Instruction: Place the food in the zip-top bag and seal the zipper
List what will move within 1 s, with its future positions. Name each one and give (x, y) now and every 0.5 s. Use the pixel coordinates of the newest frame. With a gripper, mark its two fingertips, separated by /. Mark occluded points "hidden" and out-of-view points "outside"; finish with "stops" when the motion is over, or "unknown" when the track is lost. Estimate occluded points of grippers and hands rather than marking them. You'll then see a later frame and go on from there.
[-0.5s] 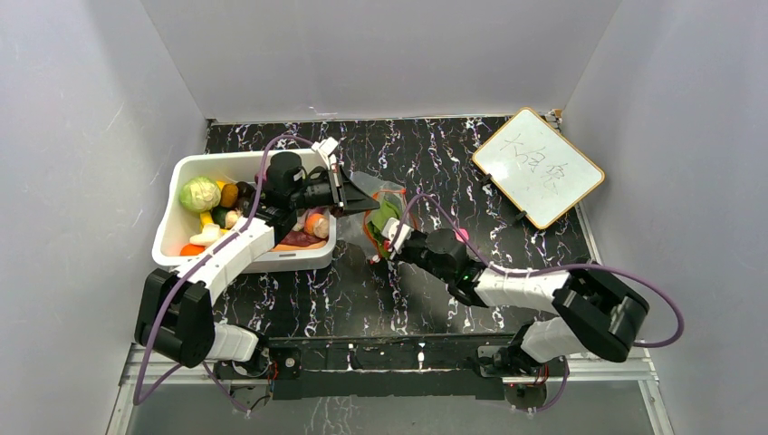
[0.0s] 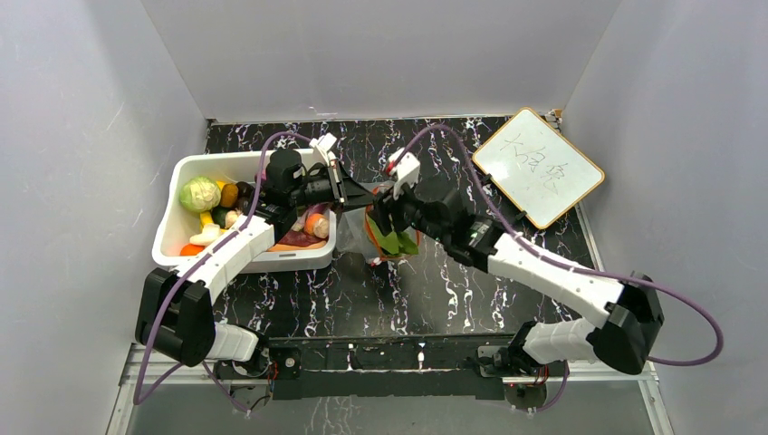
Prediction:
robot's right gripper: (370, 211)/(385, 199) (402, 226)/(415, 224) (414, 236)/(414, 236)

